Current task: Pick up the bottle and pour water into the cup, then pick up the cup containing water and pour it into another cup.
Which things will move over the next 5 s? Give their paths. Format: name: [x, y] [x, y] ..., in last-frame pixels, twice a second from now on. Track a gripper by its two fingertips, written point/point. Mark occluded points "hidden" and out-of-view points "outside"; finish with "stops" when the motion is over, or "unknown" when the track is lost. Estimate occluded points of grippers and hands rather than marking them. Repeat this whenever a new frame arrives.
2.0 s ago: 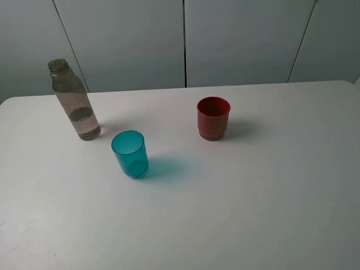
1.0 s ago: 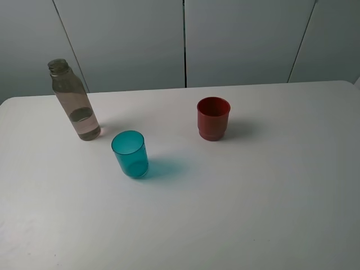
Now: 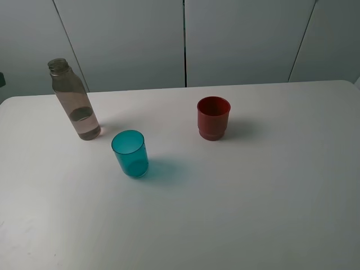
black robot gripper: outside [46, 115]/[5, 112] [66, 117]/[30, 115] [68, 111]/[33, 109] [74, 105]/[40, 102] [81, 103]/[50, 100] [86, 104]/[56, 101] [92, 93]/[63, 91] [98, 98]/[70, 95] [97, 93]/[73, 91] [96, 92]/[73, 90]

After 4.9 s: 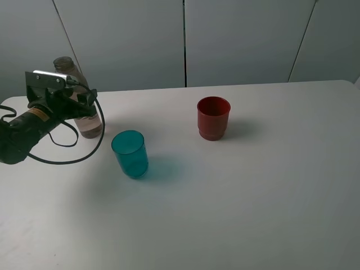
translucent brown bottle: [79, 98] [76, 92] [57, 69] [56, 79] [60, 103] [51, 118] [48, 119] [57, 121] [70, 115] stops
black robot gripper: [97, 93]/[73, 91] [95, 87]/[71, 84] [81, 67]/[51, 58] [82, 82]/[54, 67] [84, 112]/[62, 90] [74, 133]/[57, 104] [73, 138]/[58, 105] [81, 142]/[73, 105] [92, 134]/[86, 99] [89, 135]/[89, 103] [88, 136]/[92, 105]

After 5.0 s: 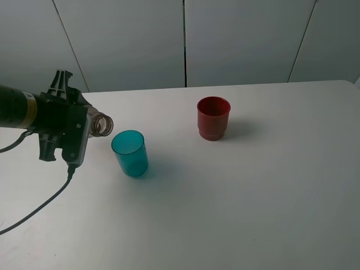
translucent brown bottle: [69, 114] [69, 112] [69, 110] [74, 106] [74, 107] [74, 103] [75, 98] [76, 98] [76, 98] [75, 96] [75, 94]
black robot gripper: [88, 136]/[92, 105] [87, 135]/[93, 105] [87, 133]/[94, 104] [91, 129]/[99, 100] [90, 130]/[101, 102] [89, 126]/[102, 99] [90, 120]/[103, 93] [90, 120]/[104, 94] [89, 120]/[104, 94] [88, 119]/[103, 92] [88, 117]/[103, 91]

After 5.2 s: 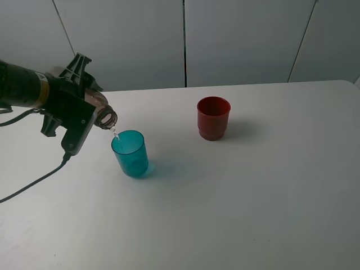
translucent brown bottle: [75, 93] [75, 93] [76, 92] [76, 91] [78, 91] [78, 91] [78, 90] [80, 87] [82, 84] stops
black robot gripper: [88, 116]/[103, 90] [87, 115]/[103, 90] [87, 115]/[103, 89] [87, 114]/[104, 88] [89, 114]/[105, 88] [89, 113]/[106, 88] [87, 112]/[105, 88] [89, 109]/[107, 85] [90, 106]/[109, 82] stops

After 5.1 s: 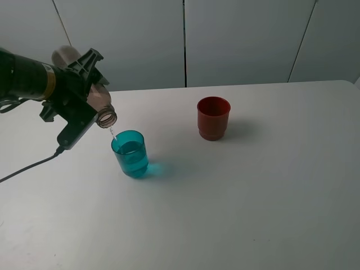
translucent brown bottle: [83, 84] [86, 85] [89, 85] [91, 85] [94, 87] [100, 90] [108, 79] [91, 69] [78, 74] [71, 76] [64, 83]
black robot gripper: [89, 105]/[109, 83] [91, 106]/[112, 84] [94, 106]/[115, 85] [95, 106]/[117, 85] [101, 108]/[120, 85] [112, 110]/[124, 83] [137, 97]/[123, 63] [114, 78]/[91, 60] [100, 74]/[76, 64] [90, 74]/[67, 68] [82, 79]/[58, 75]

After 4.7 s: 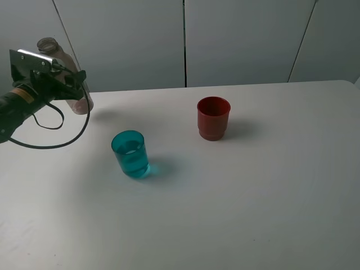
translucent brown bottle: [66, 76] [62, 89] [61, 92] [68, 88] stops
black robot gripper: [85, 74]/[62, 68] [79, 84]/[55, 81] [78, 86]/[53, 84] [82, 90]/[55, 89] [80, 87]/[51, 85] [75, 46]/[46, 40] [104, 69]/[87, 49] [110, 131]/[104, 104] [115, 165]/[115, 135] [121, 169]/[119, 139] [126, 173]/[123, 143]

